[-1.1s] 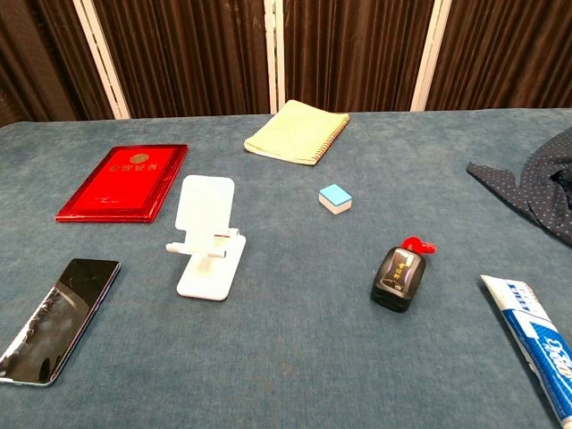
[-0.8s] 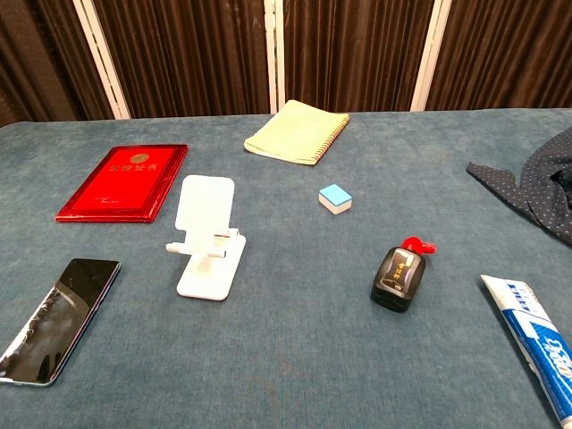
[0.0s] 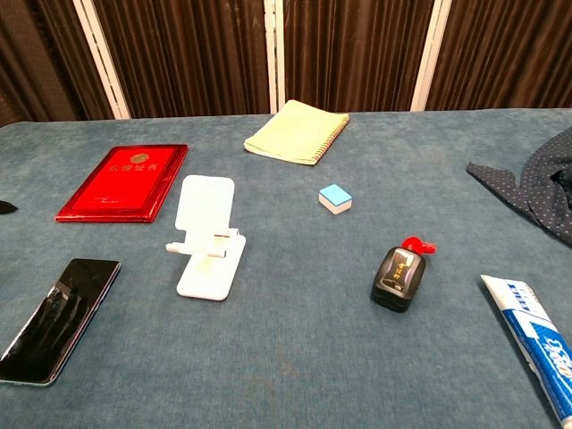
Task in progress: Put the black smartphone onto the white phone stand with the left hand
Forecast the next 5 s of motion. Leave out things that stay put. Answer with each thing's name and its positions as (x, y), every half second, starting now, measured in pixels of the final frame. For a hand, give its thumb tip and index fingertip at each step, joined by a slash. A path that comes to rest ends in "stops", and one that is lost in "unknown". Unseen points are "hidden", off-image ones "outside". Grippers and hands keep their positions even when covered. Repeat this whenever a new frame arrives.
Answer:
black smartphone: (59, 318) (60, 318) (74, 321) (106, 316) (113, 314) (113, 314) (113, 314) (109, 314) (96, 303) (93, 233) (139, 149)
left robot hand: (0, 308)/(18, 208) (2, 340)/(58, 231) (31, 346)/(86, 234) (79, 349)/(131, 238) (73, 341)/(139, 239) (53, 343)/(143, 264) (62, 360)/(153, 297) (80, 363)/(154, 309) (82, 348)/(140, 297) (78, 282)/(137, 236) (113, 189)/(176, 167)

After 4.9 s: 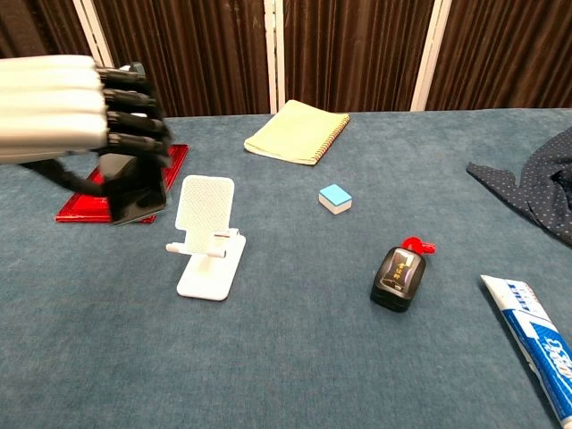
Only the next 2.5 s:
black smartphone: (130, 148) (171, 149) (200, 173) (203, 185) (207, 192) (207, 193)
left robot hand: (106, 190)/(168, 164) (141, 183)/(208, 178) (170, 204)/(239, 205) (173, 214)/(241, 216) (170, 217)/(243, 223) (160, 169)/(243, 143)

